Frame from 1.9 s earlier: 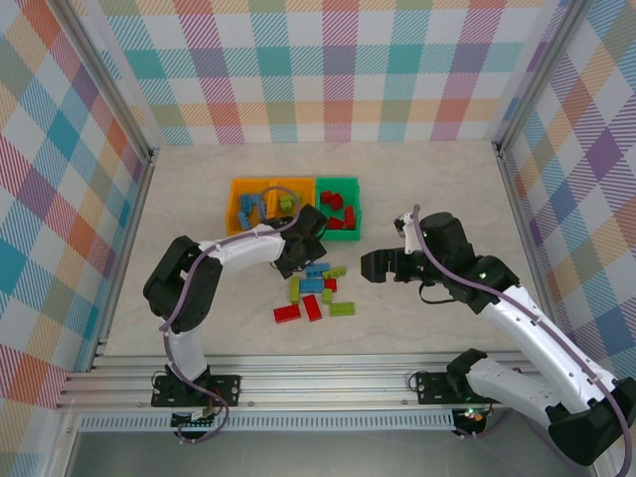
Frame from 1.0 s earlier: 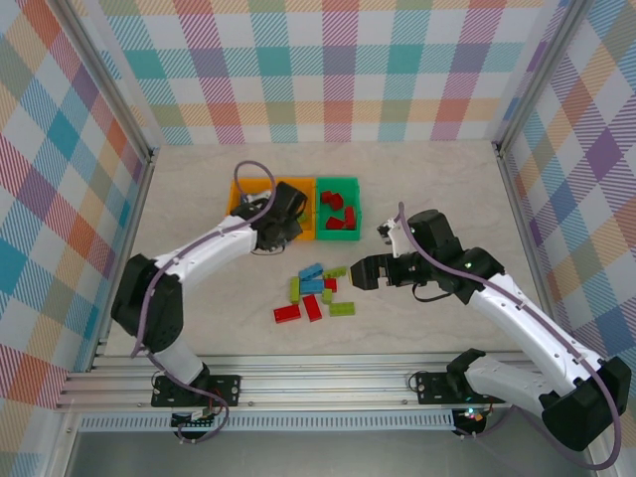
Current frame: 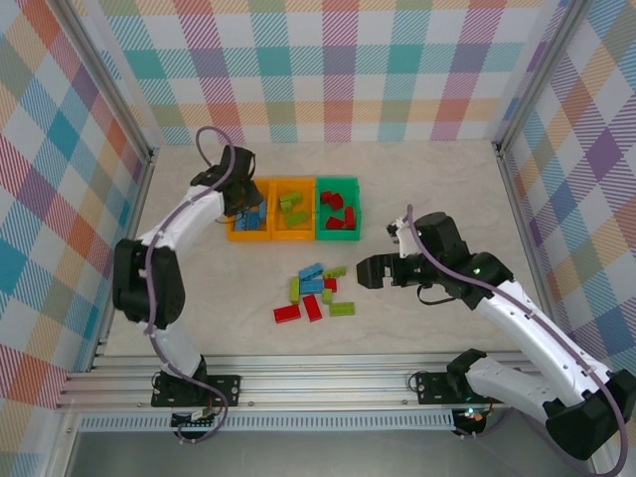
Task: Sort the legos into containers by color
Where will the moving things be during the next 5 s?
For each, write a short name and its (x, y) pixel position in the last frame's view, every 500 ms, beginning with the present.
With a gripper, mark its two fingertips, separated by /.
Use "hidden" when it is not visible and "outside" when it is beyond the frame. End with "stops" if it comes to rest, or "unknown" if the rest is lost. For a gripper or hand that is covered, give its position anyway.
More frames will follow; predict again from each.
narrow green brick: (335, 272) (335, 272) (338, 269) (344, 262) (351, 254) (316, 221) (296, 215) stops
small red brick: (330, 284) (330, 284) (332, 286) (336, 292) (340, 298) stops
small green brick: (327, 296) (327, 296) (327, 298) (327, 304) (328, 310) stops
wide green brick: (342, 309) (342, 309) (343, 311) (346, 316) (350, 321) stops
robot's left gripper: (236, 204)/(251, 197) (248, 232)/(271, 254) (277, 295)/(275, 338) (282, 297)/(278, 340) (282, 296)/(278, 338) (278, 282)/(282, 324) (273, 266)/(288, 303) (269, 243)/(299, 258) (286, 279)/(302, 279) (290, 278)/(301, 278) (284, 284)/(306, 282)
robot's right gripper: (357, 273)/(385, 269) (343, 277)/(374, 280) (327, 262)/(352, 276) (335, 271)/(344, 277) (361, 266)/(364, 268) (316, 204)/(319, 204) (288, 186)/(298, 184) (324, 208)/(342, 200) (343, 291)/(365, 282) stops

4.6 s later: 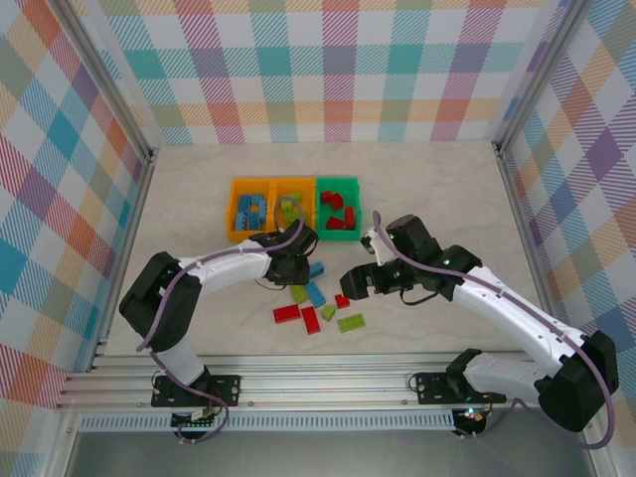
narrow green brick: (298, 291) (300, 291) (302, 290) (303, 290) hidden hidden hidden (305, 197) stops
robot's left gripper: (290, 277)/(302, 277) (282, 290)/(304, 287) (293, 287)/(307, 283) (290, 287)/(305, 283) (293, 286)/(302, 285) (278, 231)/(288, 229) (286, 189)/(298, 187) (280, 199)/(299, 198) (261, 276)/(275, 309) (265, 289)/(273, 330) (267, 291)/(275, 332)
robot's right gripper: (342, 288)/(365, 282) (342, 288)/(366, 282) (343, 286)/(367, 280) (343, 286)/(367, 280) (343, 285)/(368, 280) (343, 288)/(367, 282) (346, 286)/(370, 281) (348, 281)/(374, 280) (318, 252)/(345, 261) (315, 272)/(344, 278) (334, 298)/(357, 296)

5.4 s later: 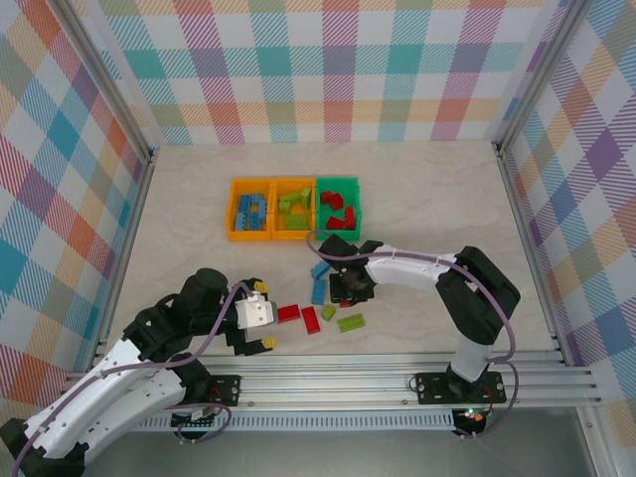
narrow blue brick: (322, 267) (322, 267) (322, 267) (322, 267) (321, 267) (320, 267) hidden hidden hidden hidden (251, 202)
small red brick: (345, 300) hidden (335, 205) (335, 210) stops
robot's left gripper: (269, 294)/(275, 336) (268, 294)/(274, 336) (270, 293)/(277, 334) (270, 291)/(279, 330) (293, 253)/(322, 261) (317, 258)/(332, 263) (317, 244)/(324, 246) (241, 190)/(248, 189) (240, 190)/(254, 189) (269, 211)/(286, 219) (259, 292)/(269, 324)
robot's right gripper: (339, 297)/(351, 296) (334, 228)/(344, 227) (329, 191)/(345, 191) (344, 208)/(369, 205) (361, 276)/(389, 273) (360, 284)/(387, 284) (358, 283)/(384, 284) (357, 281)/(383, 282) (359, 281)/(384, 282) (350, 286)/(378, 289) (319, 292)/(344, 295)

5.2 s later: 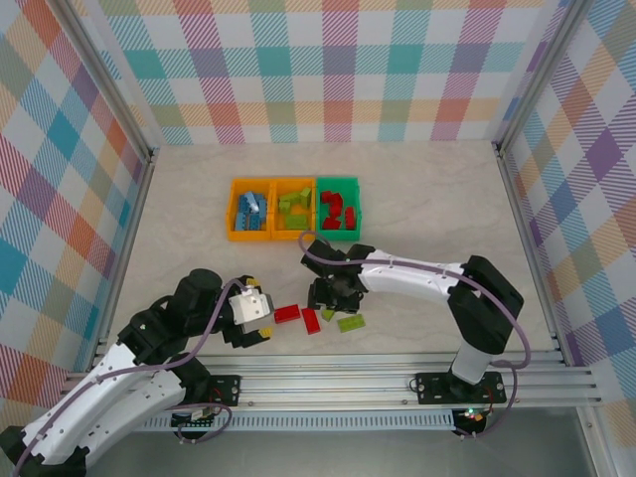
small green brick: (328, 312) (329, 313) hidden hidden hidden (291, 224) (291, 224) (291, 224) hidden hidden (291, 224)
long red brick: (287, 313) (287, 313) (287, 313) (287, 313) (287, 313) (287, 313) (287, 313) (287, 313) (307, 281) (332, 241) hidden
robot's left gripper: (262, 290)/(271, 326) (261, 293)/(270, 331) (260, 291)/(270, 331) (256, 287)/(270, 328) (257, 286)/(271, 327) (258, 279)/(277, 315) (280, 281)/(298, 311) (277, 299)/(288, 328) (281, 313)/(283, 321) (305, 271)/(309, 279) (338, 204)/(345, 208)
robot's right gripper: (317, 305)/(340, 307) (323, 311)/(338, 313) (331, 295)/(338, 296) (302, 192)/(309, 191) (294, 187)/(307, 185) (325, 208)/(344, 202) (349, 302)/(369, 284) (351, 308)/(370, 293) (352, 309)/(373, 294) (352, 307)/(373, 293) (357, 302)/(378, 288)

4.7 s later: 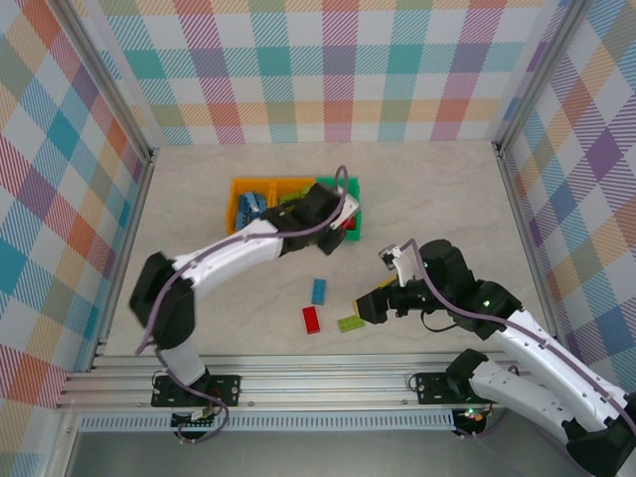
wide blue brick: (318, 291) (318, 291) (318, 291) (318, 291) (318, 291) (320, 284) hidden hidden hidden (256, 218) (256, 218)
robot's left gripper: (330, 226)/(337, 233) (330, 202)/(344, 209) (317, 218)/(334, 224) (311, 273)/(332, 278) (313, 285)/(330, 290) (315, 277)/(326, 280) (253, 198)/(265, 197) (246, 193)/(263, 191) (274, 220)/(296, 235) (282, 300)/(282, 339) (283, 301)/(278, 343)
robot's right gripper: (354, 304)/(375, 290) (359, 301)/(381, 287) (356, 301)/(378, 288) (353, 299)/(376, 288) (355, 301)/(378, 289) (356, 301)/(379, 289) (356, 301)/(380, 290) (360, 300)/(385, 291) (355, 302)/(386, 311) (341, 310)/(369, 329) (347, 320)/(359, 331)

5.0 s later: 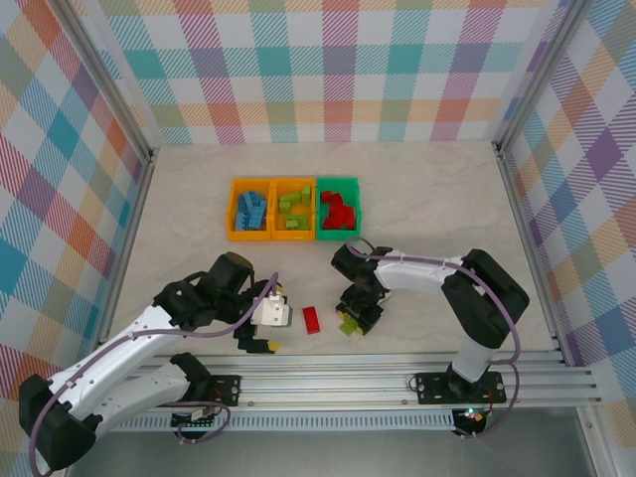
wide green brick: (352, 323) hidden hidden hidden (300, 208) (299, 206) (299, 206) (299, 206) hidden hidden hidden
robot's left gripper: (283, 301)/(278, 343) (280, 297)/(277, 339) (267, 272)/(278, 311) (267, 272)/(283, 307) (246, 253)/(276, 278) (268, 269)/(300, 266) (302, 319)/(320, 316) (312, 303)/(320, 303) (325, 196)/(331, 195) (324, 193)/(341, 192) (262, 212)/(295, 212)
robot's right gripper: (347, 320)/(359, 331) (352, 288)/(361, 292) (304, 199)/(314, 198) (293, 189)/(307, 187) (310, 203)/(327, 198) (357, 287)/(380, 274) (359, 303)/(384, 293) (360, 299)/(384, 289) (368, 281)/(395, 272) (371, 283)/(397, 276) (393, 266)/(429, 265)

